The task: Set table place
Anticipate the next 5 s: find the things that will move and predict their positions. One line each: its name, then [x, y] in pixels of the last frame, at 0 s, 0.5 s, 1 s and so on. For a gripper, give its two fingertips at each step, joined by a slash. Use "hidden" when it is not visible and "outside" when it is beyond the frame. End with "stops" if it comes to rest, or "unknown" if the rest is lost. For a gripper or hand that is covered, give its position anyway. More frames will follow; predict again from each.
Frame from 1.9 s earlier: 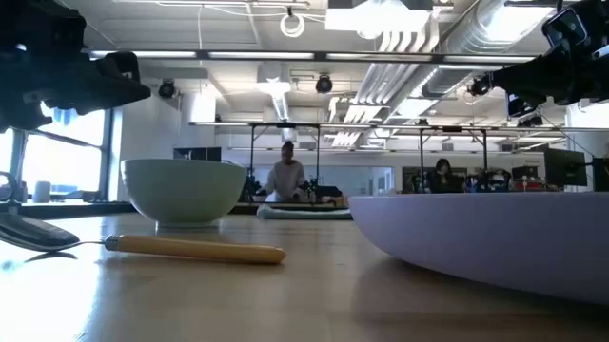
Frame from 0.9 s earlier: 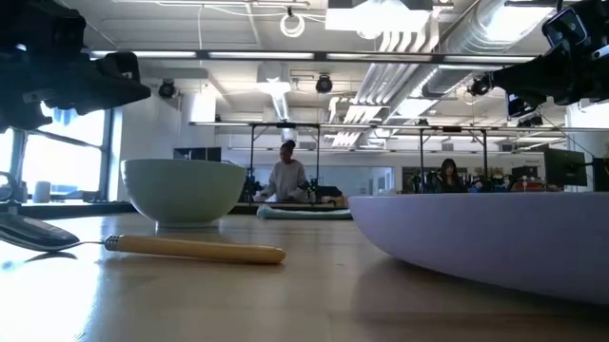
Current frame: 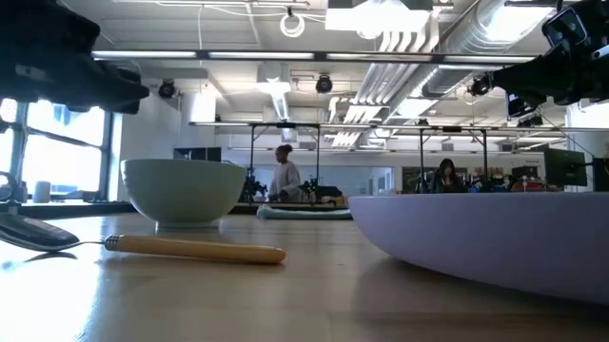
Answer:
pale green bowl: [184, 192] [184, 192] [184, 192] [184, 192] [184, 192] [184, 192] [190, 193] [262, 128] [288, 82] stops
robot's left gripper: [147, 93]/[147, 93] [168, 109]/[168, 109] [172, 77]/[172, 77] [176, 117]/[175, 117] [199, 150]/[192, 151] [198, 185]/[190, 184] [206, 188]/[206, 188] [273, 111]/[273, 111] [290, 53]/[290, 53] [285, 58]/[285, 58] [285, 58]/[285, 59]
robot's right gripper: [494, 79]/[494, 79] [480, 75]/[480, 75] [465, 72]/[465, 72] [439, 63]/[440, 64] [415, 37]/[422, 44] [412, 64]/[419, 69] [409, 75]/[413, 77] [389, 47]/[389, 47] [336, 30]/[338, 31] [320, 49]/[329, 48] [320, 63]/[323, 63]

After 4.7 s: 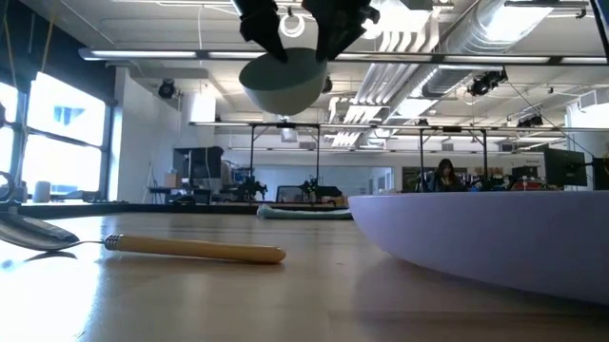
pale green bowl: [283, 81] [287, 81] [309, 89] [359, 84] [413, 20] [531, 74] [552, 144] [542, 123] [547, 141] stops
robot's left gripper: [285, 59]/[285, 59] [285, 58]/[285, 59] [287, 54]/[287, 58] [264, 24]/[262, 25] [247, 8]/[241, 6] [247, 2]/outside [248, 3]/[243, 1] [248, 3]/[243, 2] [247, 3]/[242, 2] [244, 15]/[239, 11] [233, 45]/[228, 44]
robot's right gripper: [320, 62]/[331, 61] [322, 62]/[322, 62] [331, 68]/[331, 68] [378, 59]/[378, 59] [439, 7]/[439, 7] [538, 110]/[538, 110] [588, 156]/[588, 156] [567, 143]/[567, 143] [567, 133]/[570, 144] [509, 83]/[516, 94] [578, 145]/[583, 147]

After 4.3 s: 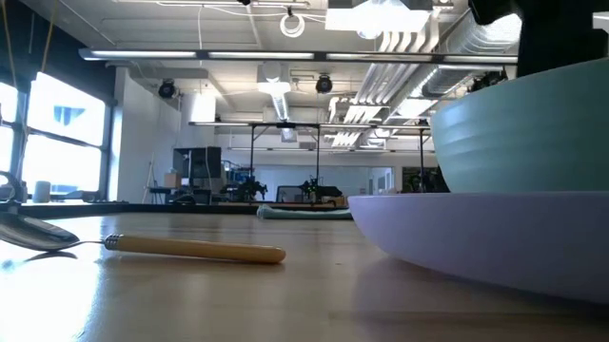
pale green bowl: [547, 143] [547, 143] [547, 143] [547, 143] [547, 143] [547, 143] [547, 143] [547, 143] [543, 143] [509, 147] [426, 158]
lilac plate: [519, 241] [519, 241] [519, 241] [519, 241] [519, 241] [519, 241] [519, 241] [519, 241] [513, 241] [475, 238] [402, 228]
robot's left gripper: [247, 3]/[242, 1] [233, 44]/[227, 44] [232, 45]/[228, 44] [229, 46]/[226, 44] [232, 45]/[230, 41] [300, 84]/[296, 74] [359, 126]/[370, 105] [370, 180]/[386, 167] [368, 205]/[386, 199] [328, 218]/[339, 220] [296, 214]/[300, 221]
robot's right gripper: [519, 88]/[526, 101] [521, 110]/[526, 115] [577, 163]/[578, 163] [505, 139]/[509, 141] [510, 137]/[512, 139] [501, 116]/[505, 119] [515, 104]/[517, 107] [522, 104]/[524, 107] stops

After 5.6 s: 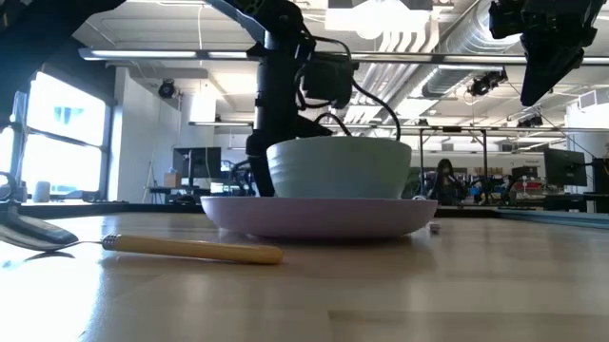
pale green bowl: [339, 174] [334, 178] [331, 178] [318, 178] [304, 178] [296, 178] stops
fork with pale handle: [427, 225] [427, 225] [427, 225] [427, 225] [427, 225] [427, 225] [427, 225] [427, 225] [427, 225] [453, 224] [466, 225]
robot's left gripper: [267, 195]/[266, 204] [271, 173]/[271, 180] [238, 81]/[237, 79] [196, 47]/[190, 45] [195, 47]/[187, 45] [196, 40]/[186, 40] [197, 34]/[184, 38] [196, 27]/[182, 32] [194, 19]/[182, 24] stops
robot's right gripper: [524, 104]/[526, 107] [520, 103]/[523, 106] [458, 123]/[458, 123] [397, 168]/[397, 168] [405, 159]/[405, 159] [424, 176]/[436, 178] [414, 205]/[438, 210] [412, 209]/[434, 215] [413, 231]/[435, 235] [440, 231]/[441, 231] [480, 211]/[480, 211]

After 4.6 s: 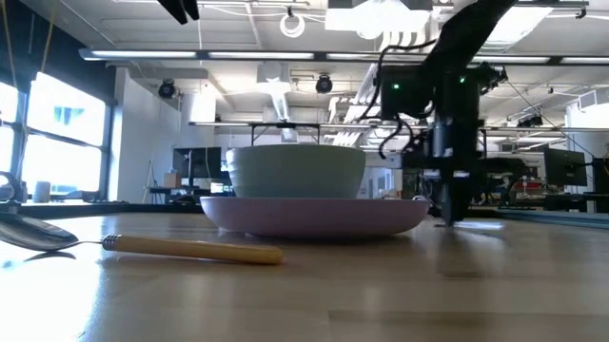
fork with pale handle: [460, 223] [467, 225] [475, 227] stops
spoon with wooden handle: [137, 243] [137, 243] [137, 243] [137, 243] [137, 243] [137, 243] [137, 243] [137, 243] [137, 243] [139, 243] [133, 223]
robot's left gripper: [196, 19]/[185, 24] [196, 19]/[185, 24] [196, 19]/[185, 24] [195, 20]/[185, 23] [192, 21]/[180, 25] [176, 87]/[140, 78] [103, 161]/[47, 124] [51, 210]/[5, 161] [31, 224]/outside [17, 259]/outside [20, 254]/[18, 251]
robot's right gripper: [452, 228]/[453, 229] [481, 212]/[481, 212] [461, 230]/[461, 230] [457, 230]/[461, 230] [452, 212]/[465, 214] [459, 132]/[469, 135] [464, 131]/[472, 134] stops

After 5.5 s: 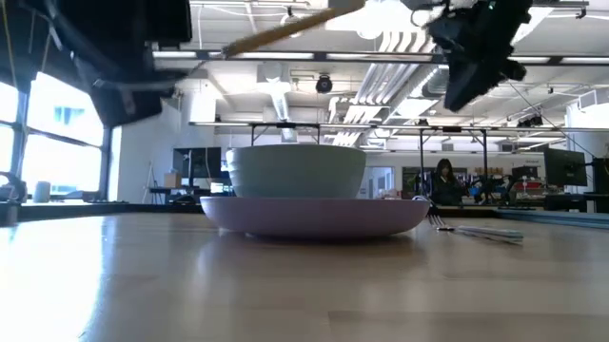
spoon with wooden handle: [226, 50] [242, 39] [258, 28] [267, 21] [265, 20] [266, 20] [275, 32] [287, 48] [298, 64] [307, 104] [317, 145]
robot's left gripper: [151, 89]/[151, 89] [226, 16]/[226, 16] [234, 47]/[234, 47] [237, 43]/[237, 43] [237, 45]/[237, 45] [236, 45]/[236, 45] [236, 45]/[236, 45] [238, 43]/[238, 43] [243, 40]/[243, 32] [239, 48]/[240, 39] [235, 53]/[236, 44]
robot's right gripper: [445, 109]/[451, 112] [361, 10]/[363, 20] outside [321, 13]/[323, 21] outside outside/[313, 0] outside outside [308, 31]/[308, 31] [313, 84]/[313, 84] [319, 114]/[319, 114]

